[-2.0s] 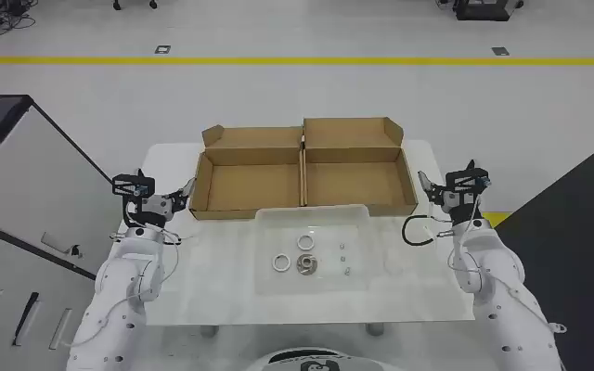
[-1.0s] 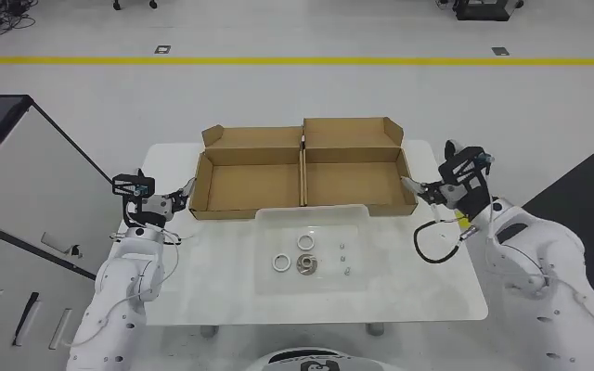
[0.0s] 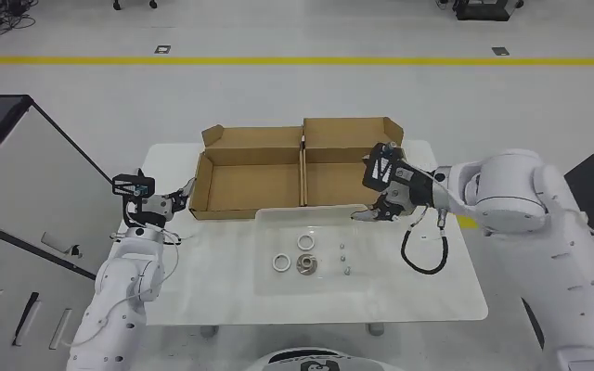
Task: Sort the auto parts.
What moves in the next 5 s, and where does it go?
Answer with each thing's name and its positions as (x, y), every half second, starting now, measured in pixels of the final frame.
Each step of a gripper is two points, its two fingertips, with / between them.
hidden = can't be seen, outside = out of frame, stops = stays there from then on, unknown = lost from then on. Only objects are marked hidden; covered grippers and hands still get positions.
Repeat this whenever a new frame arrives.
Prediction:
robot's right gripper: (351, 222)/(368, 162) (349, 258)/(351, 196) (357, 270)/(352, 210) (356, 270)/(350, 209) (353, 272)/(346, 215) (347, 269)/(343, 223) (347, 270)/(345, 244) (350, 274)/(349, 249) (348, 275)/(348, 252) (347, 275)/(347, 255) (348, 276)/(348, 258)

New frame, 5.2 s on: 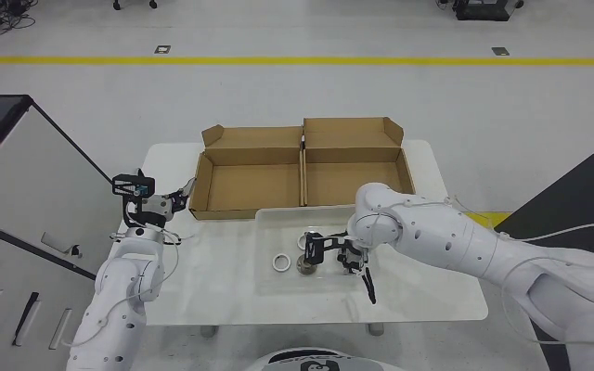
silver hex bolt: (347, 271) (347, 271) (339, 251) (331, 232) (326, 209) (339, 176) (351, 143) (362, 119) (367, 132) (372, 146) (350, 159)
robot's right gripper: (348, 276)/(348, 258) (347, 269)/(347, 264) (345, 253)/(345, 252) (347, 221)/(347, 221) (319, 206)/(319, 206) (313, 207)/(313, 206) (344, 150)/(343, 149) (361, 100)/(360, 100) (362, 87)/(360, 86) (449, 145)/(446, 144) (339, 149)/(338, 148)

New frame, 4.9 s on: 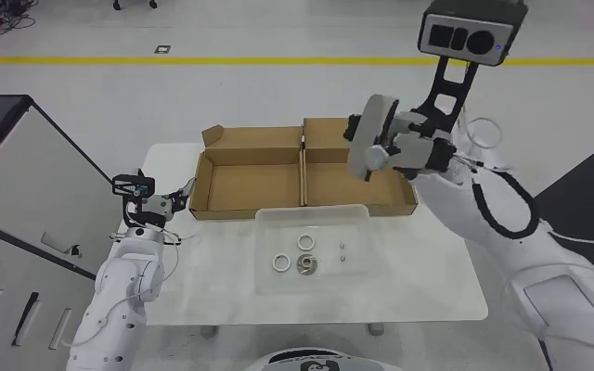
silver hex bolt: (376, 157) (395, 147) (459, 130) (390, 139) (331, 153) (398, 138) (412, 135) (412, 135) (357, 102) (315, 122) (343, 131)
robot's right gripper: (367, 146)/(366, 146) (362, 153)/(360, 153) (484, 114)/(482, 114) (362, 137)/(360, 137) (320, 146)/(319, 146) (395, 134)/(393, 133) (396, 132)/(394, 132) (396, 132)/(394, 132) (356, 103)/(355, 103) (317, 121)/(318, 121) (347, 128)/(347, 127)

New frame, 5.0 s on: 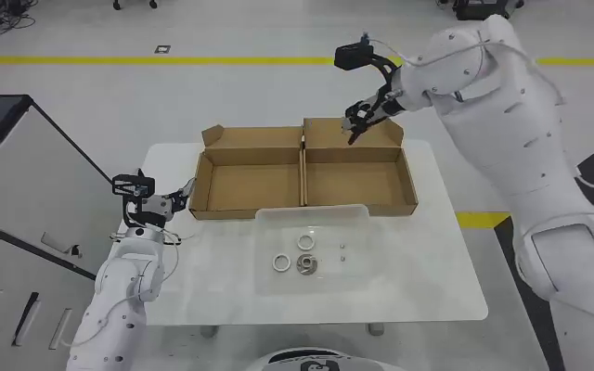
silver hex bolt: (343, 131) (366, 154) (374, 166) (377, 170) (382, 177) (382, 184) (381, 187) (380, 190) (380, 190) (380, 190) hidden
robot's right gripper: (347, 128)/(347, 127) (375, 152)/(376, 152) (379, 161)/(380, 161) (386, 166)/(386, 166) (388, 173)/(388, 173) (387, 183)/(387, 183) (382, 188)/(391, 187) (374, 178)/(394, 177) (350, 152)/(394, 139) (340, 157)/(382, 134) (349, 209)/(377, 167)

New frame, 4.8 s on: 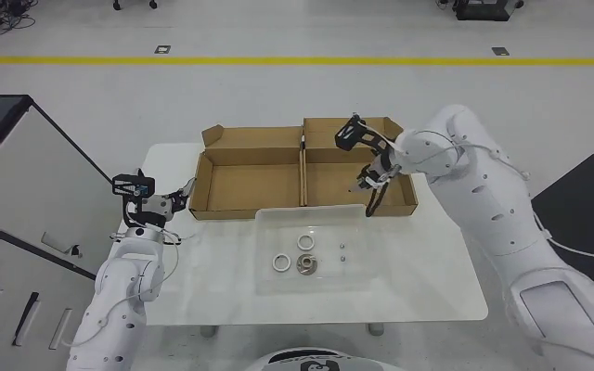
small silver flanged fastener: (343, 258) (343, 258) (343, 258) hidden hidden hidden hidden hidden hidden hidden (327, 256)
robot's right gripper: (348, 194)/(381, 156) (348, 213)/(375, 170) (336, 247)/(350, 195) (345, 270)/(350, 218) (343, 273)/(348, 220) (341, 271)/(345, 233) (344, 268)/(347, 244) (342, 270)/(346, 246) (342, 269)/(346, 247) (344, 261)/(345, 253) (334, 252)/(334, 252)

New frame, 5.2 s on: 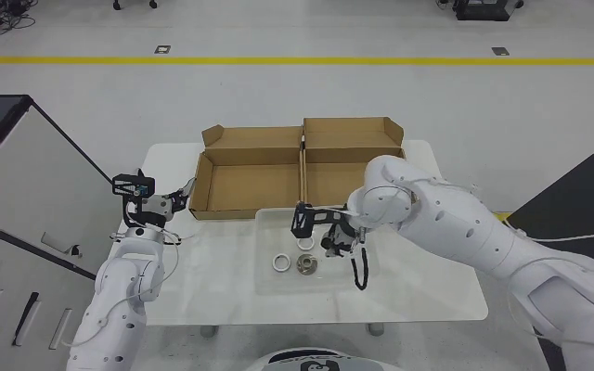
small silver flanged fastener: (327, 256) (323, 255) (329, 209) (313, 181) (355, 156) (356, 158) (356, 160) (413, 153) (446, 149) (335, 162) (423, 155)
robot's right gripper: (330, 252)/(330, 251) (327, 251)/(327, 251) (329, 207)/(329, 207) (311, 182)/(311, 182) (351, 158)/(350, 158) (462, 166)/(460, 167) (351, 164)/(350, 164) (400, 159)/(398, 159) (462, 150)/(460, 150) (332, 166)/(331, 166) (412, 162)/(410, 163)

